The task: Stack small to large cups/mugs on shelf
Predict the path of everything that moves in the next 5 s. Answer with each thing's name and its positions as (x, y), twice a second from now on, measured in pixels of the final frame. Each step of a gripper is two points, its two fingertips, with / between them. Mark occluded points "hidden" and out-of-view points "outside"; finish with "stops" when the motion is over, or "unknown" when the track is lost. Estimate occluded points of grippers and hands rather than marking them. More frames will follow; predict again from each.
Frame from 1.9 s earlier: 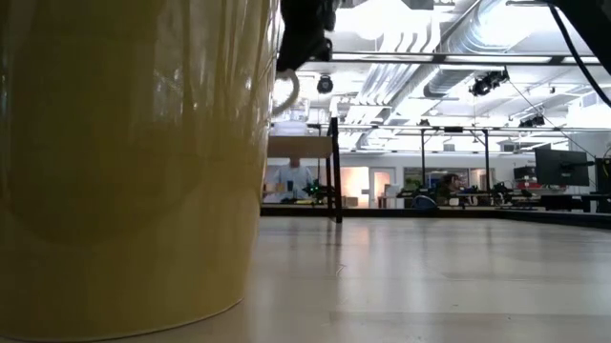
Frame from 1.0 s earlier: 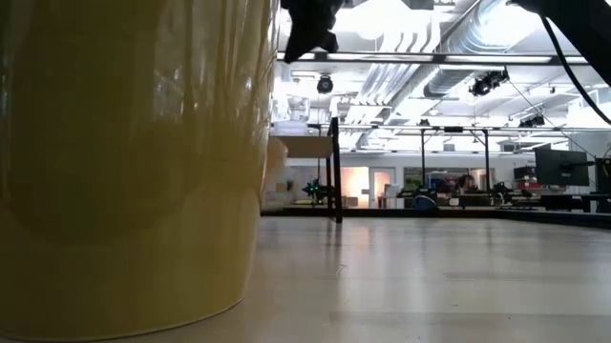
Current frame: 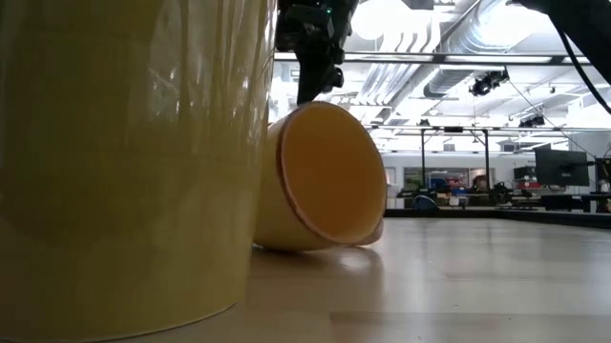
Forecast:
robot's left gripper: (146, 103)/(141, 83) (145, 102)/(140, 82) (138, 99)/(131, 77) (133, 97)/(125, 74) (133, 97)/(125, 74) (134, 97)/(127, 75) (134, 97)/(127, 75) (135, 98)/(128, 76) (138, 99)/(131, 77) (148, 83)/(141, 61) (148, 77)/(141, 55)
robot's right gripper: (300, 105)/(300, 105) (317, 104)/(317, 104) (318, 92)/(318, 92) (291, 74)/(291, 74) (237, 39)/(237, 39) (200, 1)/(200, 1) outside outside outside outside outside

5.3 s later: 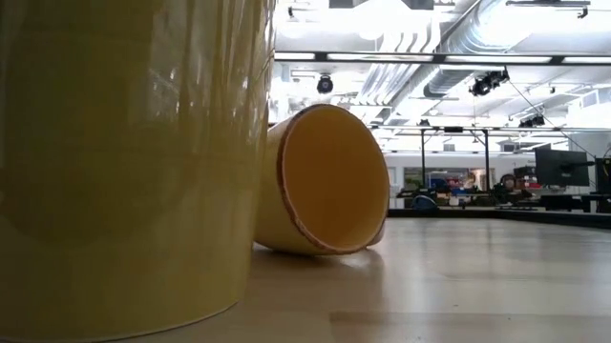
robot's left gripper: (149, 73)/(141, 50) (151, 74)/(144, 51) (160, 66)/(155, 44) (164, 48)/(158, 25) (166, 49)/(161, 26) (166, 49)/(161, 27) (165, 51)/(161, 28) (164, 52)/(158, 29) (162, 51)/(156, 28) (160, 60)/(154, 37) (159, 59)/(154, 36)
robot's right gripper: outside outside outside outside outside outside outside (446, 76)/(436, 84) (403, 107)/(392, 119) (385, 114)/(379, 124) (379, 140)/(374, 146)

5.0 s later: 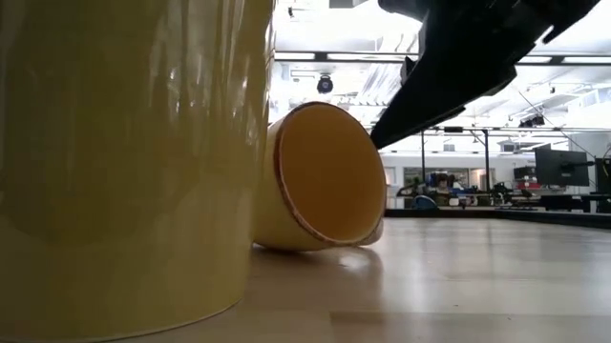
yellow mug with white handle: (309, 177) (305, 178) (291, 180) (285, 163) (296, 157) (316, 152) (334, 113) (360, 83) (340, 64) (323, 48) (309, 45)
large glossy yellow cup: (112, 158) (112, 158) (112, 158) (106, 158) (99, 158) stops
robot's right gripper: (379, 140)/(374, 146) (352, 145)/(351, 152) (331, 148)/(334, 153) (325, 143)/(325, 143) (336, 148)/(336, 148) (344, 134)/(344, 134) (353, 97)/(353, 97) (367, 71)/(367, 71) (349, 58)/(349, 58) (336, 43)/(336, 43) (325, 38)/(325, 38)

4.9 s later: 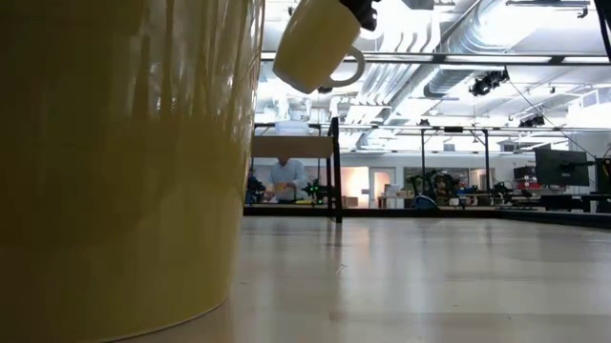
yellow mug with white handle: (317, 44) (293, 47) (280, 53) (265, 53) (261, 53) (282, 64) (302, 89) (303, 107) (309, 133) (319, 162) (325, 166)
robot's right gripper: (331, 38)/(331, 38) (298, 44)/(298, 44) (292, 47)/(292, 47) (287, 46)/(287, 46) (280, 43)/(280, 43) (303, 55)/(303, 55) (317, 81)/(317, 81) (315, 98)/(315, 98) (318, 121)/(318, 121) (327, 140)/(327, 140) (330, 142)/(330, 143)

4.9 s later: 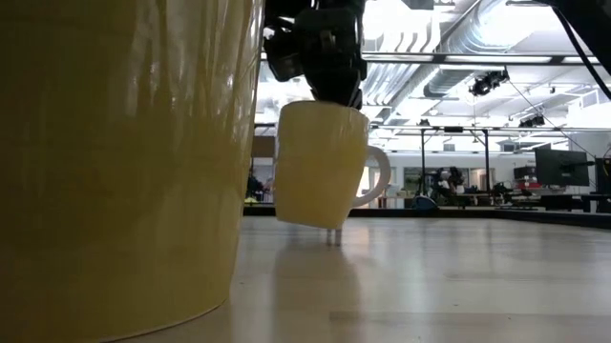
yellow mug with white handle: (325, 165) (329, 173) (320, 176) (315, 177) stops
robot's left gripper: (158, 76)/(154, 54) (157, 75)/(153, 53) (157, 75)/(153, 53) (157, 75)/(153, 53) (147, 68)/(140, 43) (164, 57)/(155, 31) (241, 80)/(237, 58) (291, 93)/(293, 75) (303, 120)/(308, 109) (300, 134)/(306, 126) (297, 144)/(302, 137)
robot's right gripper: (330, 142)/(330, 142) (334, 152)/(334, 152) (330, 148)/(331, 151) (326, 147)/(328, 151) (317, 124)/(319, 130) (304, 77)/(306, 84) (323, 16)/(325, 28) outside/(368, 12) outside/(380, 14) stops

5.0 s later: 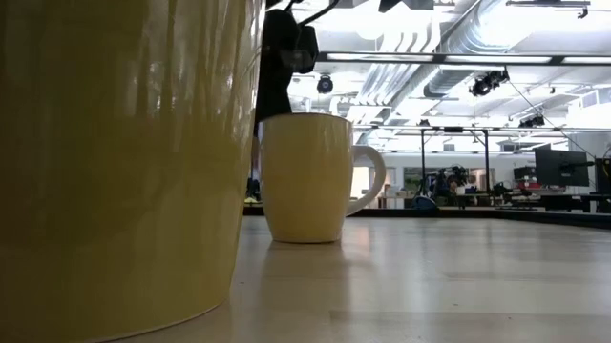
yellow mug with white handle: (311, 177) (293, 170) (273, 156) (252, 108) (227, 97) (224, 88) (226, 99) (227, 104) (224, 101) (220, 95) (220, 101)
robot's left gripper: (297, 144)/(302, 137) (299, 142)/(299, 141) (276, 126)/(276, 126) (261, 84)/(261, 84) (234, 78)/(234, 78) (230, 70)/(230, 70) (228, 86)/(228, 86) (231, 88)/(231, 88) (230, 89)/(230, 89) (224, 75)/(224, 75) (224, 83)/(224, 83)
robot's right gripper: outside/(381, 12) outside/(381, 12) (389, 1)/(387, 16) outside/(396, 8) outside outside outside outside outside outside outside

